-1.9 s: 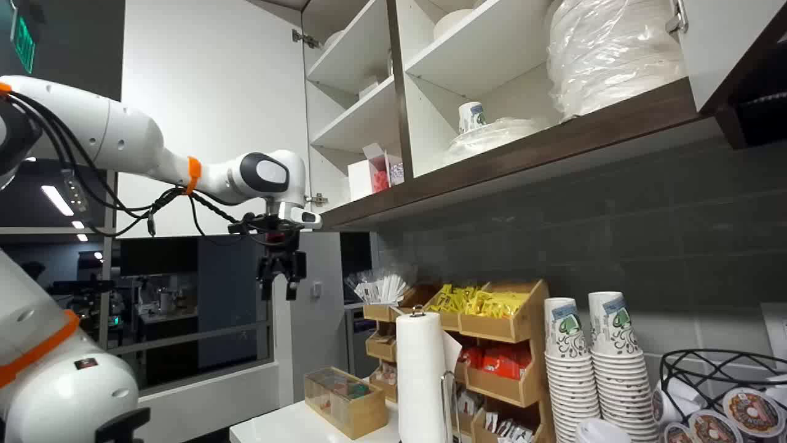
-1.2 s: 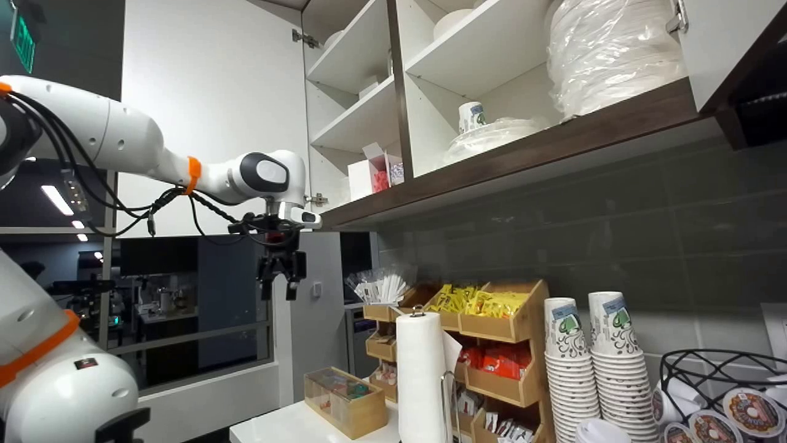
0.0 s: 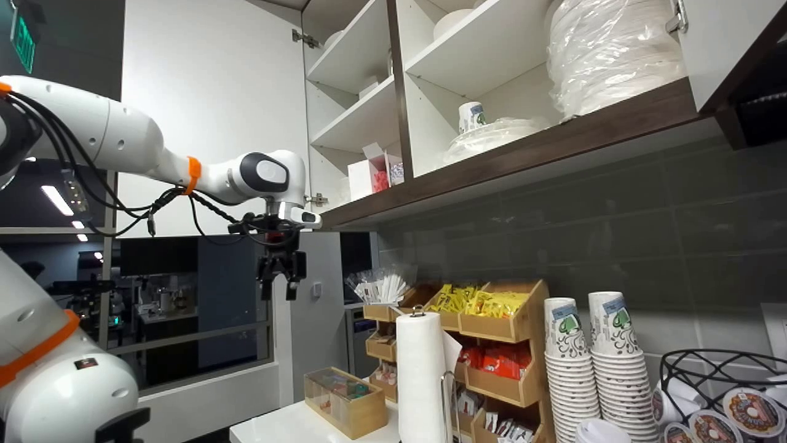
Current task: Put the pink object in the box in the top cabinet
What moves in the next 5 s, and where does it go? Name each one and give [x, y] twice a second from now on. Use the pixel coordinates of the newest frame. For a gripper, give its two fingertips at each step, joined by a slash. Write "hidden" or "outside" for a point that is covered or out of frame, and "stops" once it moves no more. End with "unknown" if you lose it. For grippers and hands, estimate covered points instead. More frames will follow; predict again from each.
gripper: [292, 300]/[268, 300] [292, 300]/[268, 300] [292, 300]/[268, 300] [292, 300]/[268, 300] [293, 308]/[270, 308] [301, 349]/[278, 346] [301, 382]/[275, 377] [303, 380]/[277, 375] [321, 398]/[294, 395] [339, 421]/[310, 419] outside

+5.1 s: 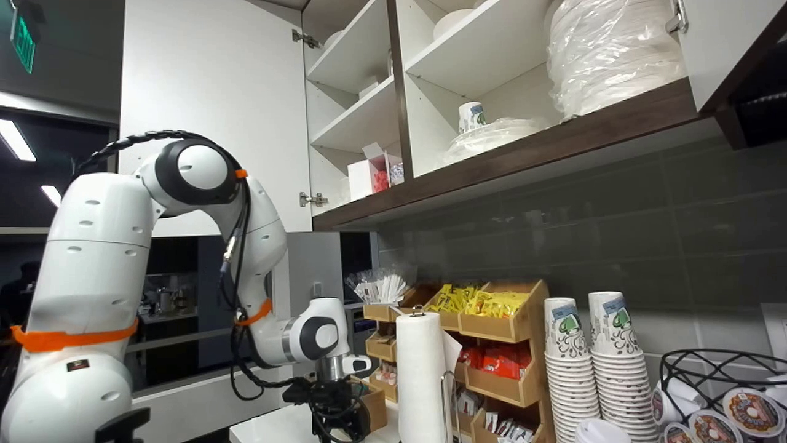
small pink packet: hidden hidden hidden [342, 432] [340, 383] [338, 316] [339, 281] [339, 276] [340, 272] [344, 255] [349, 234]
gripper: outside outside outside outside [342, 384]/[341, 384] [340, 317]/[339, 317] [341, 278]/[340, 278] [341, 278]/[340, 278] [341, 276]/[341, 277] [346, 258]/[345, 258] [350, 237]/[350, 238]

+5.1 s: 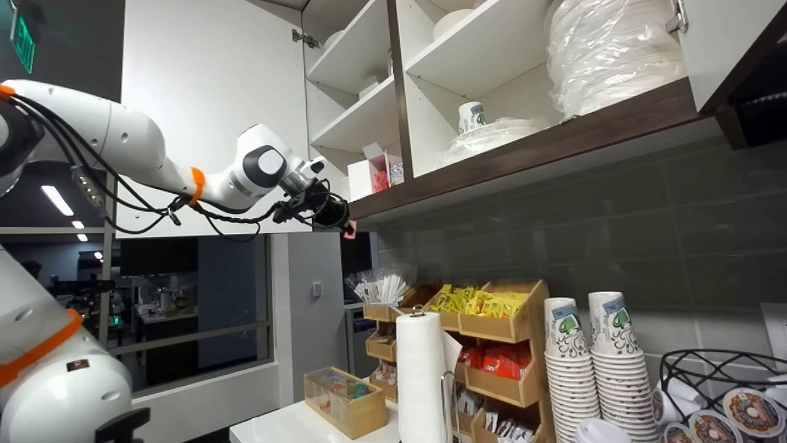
small pink packet: [350, 229] [356, 207] [359, 190] [363, 185] [368, 182] [374, 183] [378, 182] stops
gripper: [352, 232]/[351, 232] [359, 209]/[358, 209] [361, 192]/[360, 192] [364, 187]/[363, 188] [371, 182]/[370, 182] [375, 187]/[374, 187] [382, 185]/[381, 185] [387, 189]/[386, 189] [391, 192]/[387, 193] [392, 190]/[379, 192] [390, 190]/[376, 191]

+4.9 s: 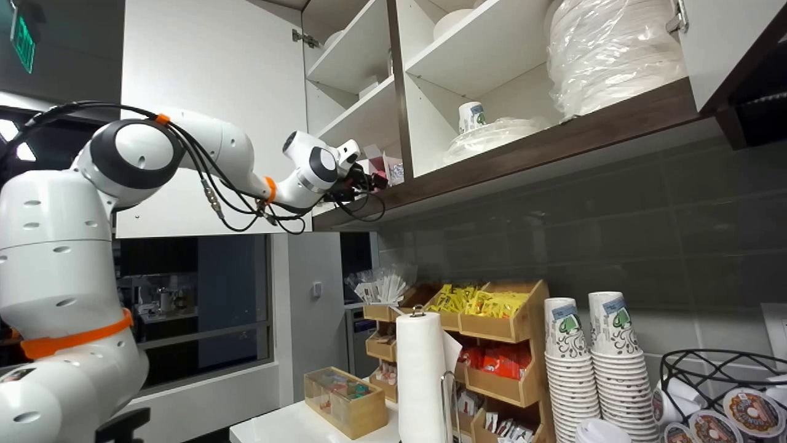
gripper: [391, 190]/[375, 191] [388, 190]/[381, 190] [386, 188]/[382, 188] [389, 188]/[377, 189] [388, 187]/[374, 189] [386, 188]/[381, 189] [385, 186]/[378, 188] [381, 187]/[377, 188] [377, 184]/[372, 185] [373, 183]/[367, 185] [371, 183]/[355, 189]

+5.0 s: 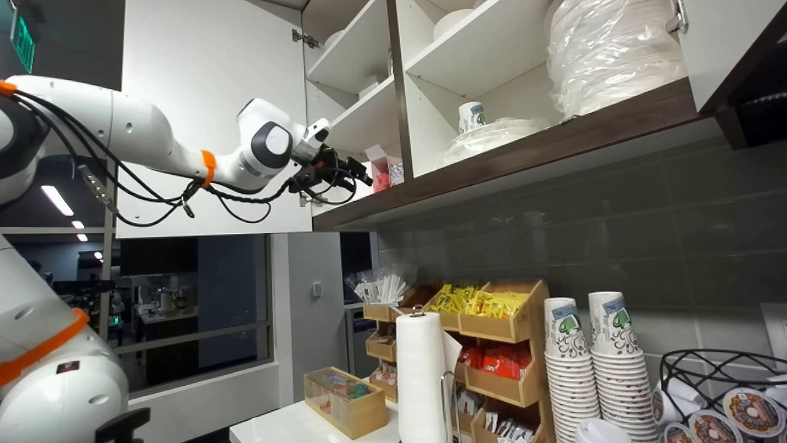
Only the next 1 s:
gripper: [371, 183]/[355, 189] [359, 198]/[340, 209] [350, 226]/[328, 236]

